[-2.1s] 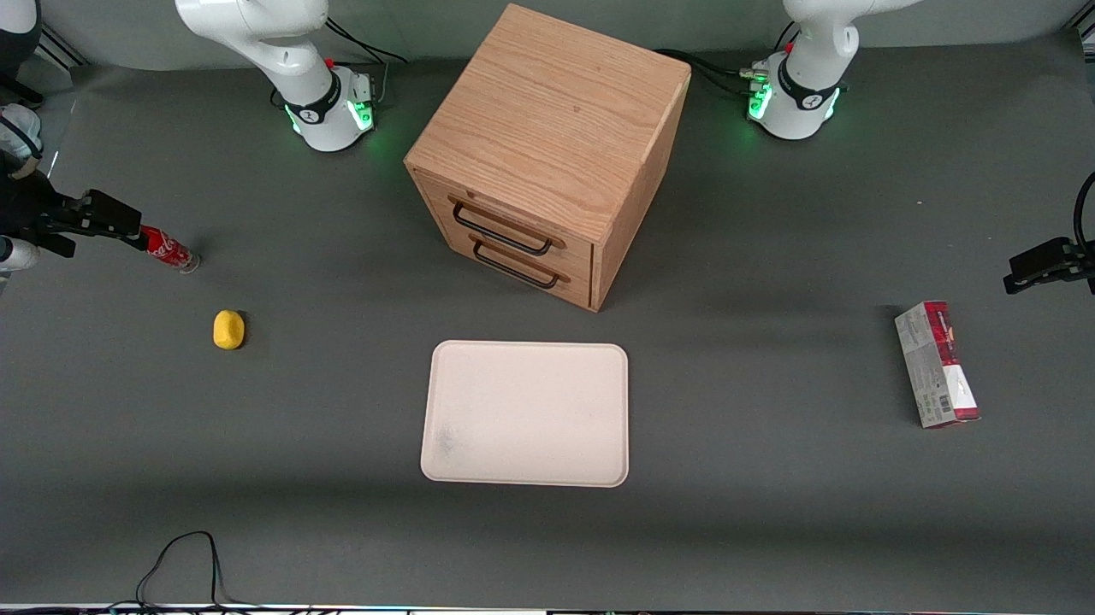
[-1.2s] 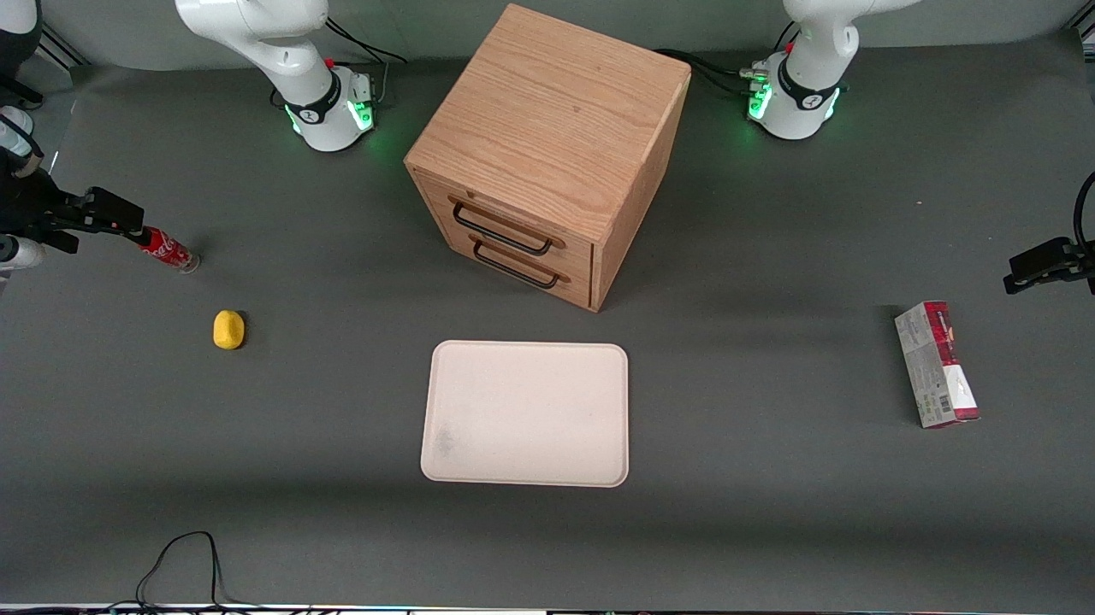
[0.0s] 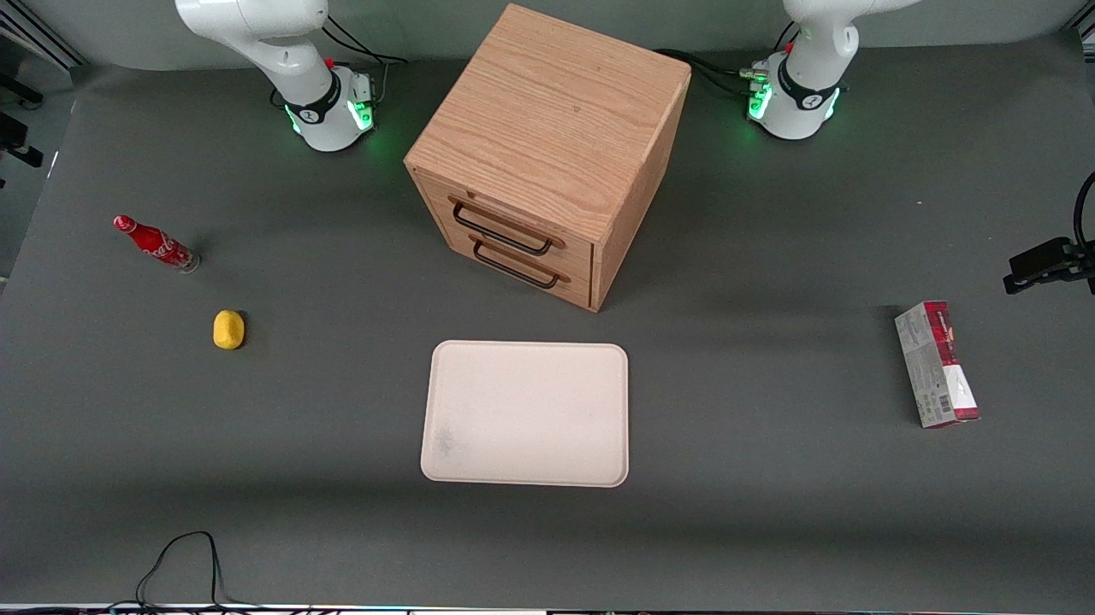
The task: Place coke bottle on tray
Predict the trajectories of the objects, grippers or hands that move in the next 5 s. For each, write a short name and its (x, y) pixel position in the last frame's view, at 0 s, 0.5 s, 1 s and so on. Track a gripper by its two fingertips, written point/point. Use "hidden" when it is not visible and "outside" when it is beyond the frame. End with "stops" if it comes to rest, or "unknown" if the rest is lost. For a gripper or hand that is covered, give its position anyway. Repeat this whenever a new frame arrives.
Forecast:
red coke bottle: (161, 246) (161, 246) (161, 246) (161, 246) (161, 246) (161, 246) (161, 246) (161, 246) (153, 245) (82, 222) (21, 203)
gripper: outside/(39, 163) outside/(12, 149) outside/(45, 153) (35, 198)/(87, 192) (74, 220)/(121, 216) (98, 229)/(144, 224) (106, 231)/(151, 226) (125, 234)/(148, 231) (123, 232)/(139, 230) (35, 209)/(55, 205) outside

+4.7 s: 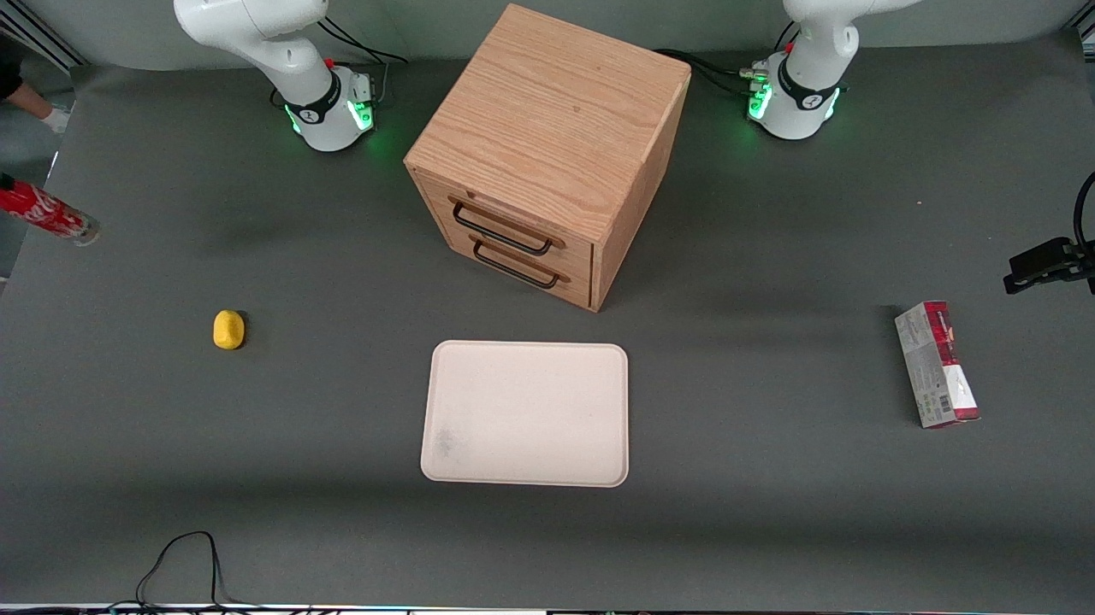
red coke bottle: (46, 210) (7, 200) (120, 275) (236, 335) (349, 342) (390, 361) (414, 401) (428, 415) (436, 420) stops
gripper: outside/(9, 185) outside (5, 251)/(34, 240) (206, 327)/(232, 316) (314, 319)/(339, 312) (356, 348)/(378, 341) (390, 396)/(411, 390) (403, 412)/(422, 406) (414, 417)/(432, 412) (409, 420)/(439, 411) (394, 419)/(447, 403)

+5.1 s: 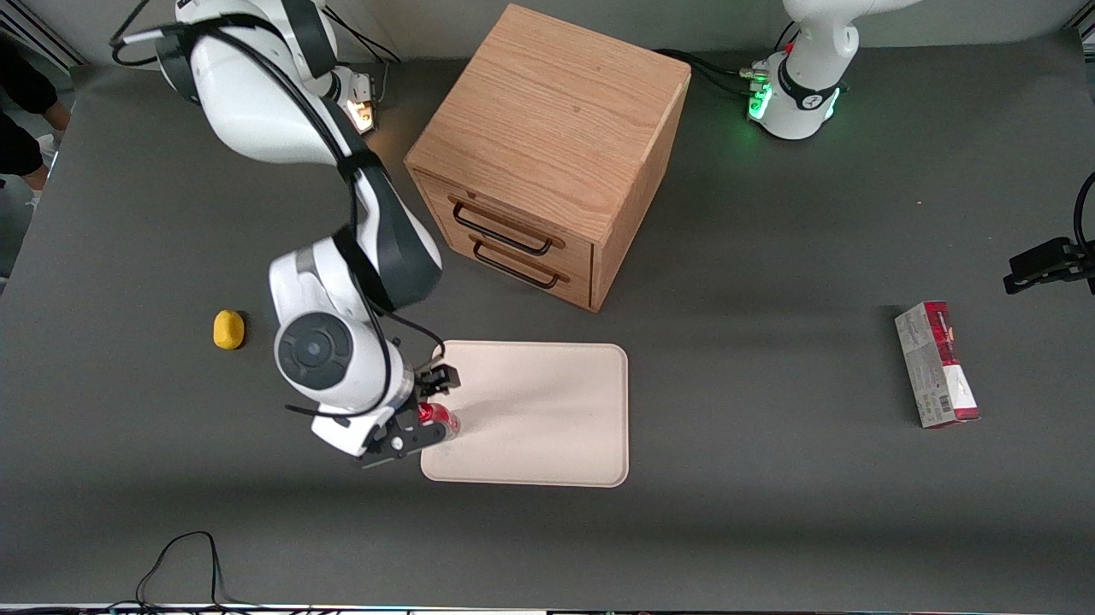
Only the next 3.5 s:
gripper: (388, 406)/(443, 389) (319, 326)/(384, 307) (222, 268)/(290, 255) (140, 248)/(203, 244) (93, 248)/(155, 249) (73, 241)/(138, 243) (75, 233)/(140, 235) (74, 228)/(140, 229)

